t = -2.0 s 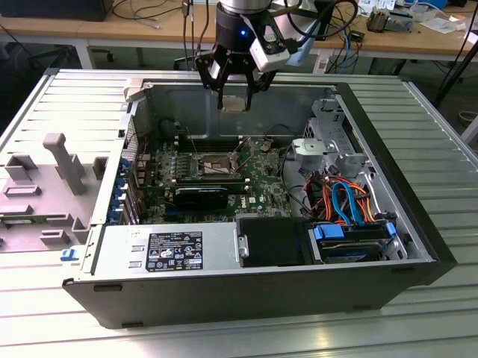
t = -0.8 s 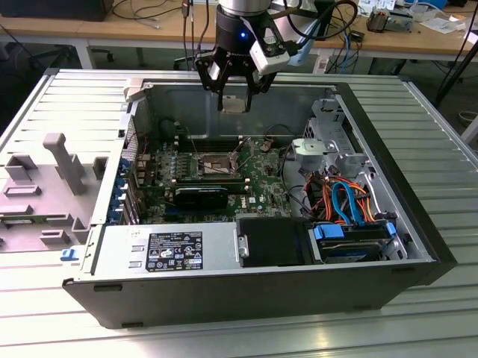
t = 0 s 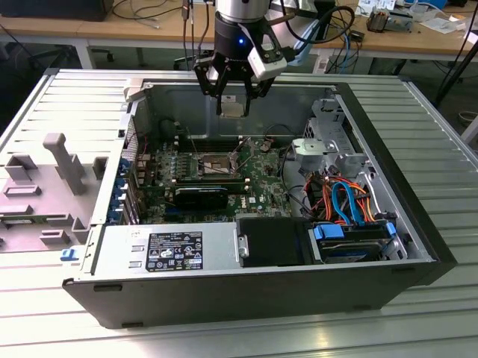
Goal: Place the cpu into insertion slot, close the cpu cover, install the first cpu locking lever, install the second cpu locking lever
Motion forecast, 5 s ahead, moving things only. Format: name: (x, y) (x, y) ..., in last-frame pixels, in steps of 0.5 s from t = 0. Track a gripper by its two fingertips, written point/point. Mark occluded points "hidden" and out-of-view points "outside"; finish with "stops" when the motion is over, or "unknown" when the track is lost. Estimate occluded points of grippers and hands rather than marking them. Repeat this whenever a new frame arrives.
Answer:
square silver CPU: (232, 110) (232, 112) (232, 114) (232, 116) (231, 117) (231, 118) (230, 119) (229, 120) stops
gripper: (244, 113)/(220, 113) (243, 118)/(220, 117) (243, 118)/(220, 118) (243, 119)/(220, 118) (243, 120)/(220, 120) (242, 121)/(219, 121) (242, 122)/(219, 122) (241, 123)/(218, 122) stops

